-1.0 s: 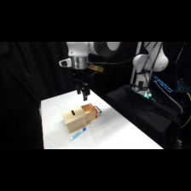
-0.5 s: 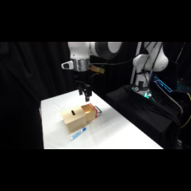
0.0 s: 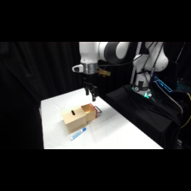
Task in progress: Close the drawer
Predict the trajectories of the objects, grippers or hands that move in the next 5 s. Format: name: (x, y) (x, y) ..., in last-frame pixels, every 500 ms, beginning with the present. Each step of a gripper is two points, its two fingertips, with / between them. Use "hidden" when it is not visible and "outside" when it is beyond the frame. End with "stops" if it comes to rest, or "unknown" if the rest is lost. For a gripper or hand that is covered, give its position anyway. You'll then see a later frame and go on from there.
wooden drawer with red front and black handle: (87, 113) (87, 113) (87, 113) (87, 113) (87, 113) (87, 113) (87, 113) (87, 113) (86, 114) (84, 114) (79, 116)
black two-finger gripper: (87, 95)/(94, 101) (92, 94)/(98, 100) (95, 97)/(101, 103) (95, 100)/(100, 106) (95, 104)/(99, 110) (95, 106)/(99, 112) (96, 109)/(100, 115) (97, 112)/(100, 118) (95, 113)/(99, 119) (92, 113)/(96, 120) (88, 114)/(92, 121)

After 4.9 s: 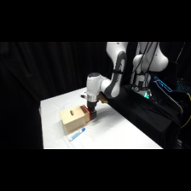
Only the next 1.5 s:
wooden drawer with red front and black handle: (80, 116) (77, 117) (76, 117) (75, 118)
black two-finger gripper: (89, 114)/(93, 120) (85, 115)/(89, 121) (84, 114)/(88, 120) (83, 113)/(87, 119)

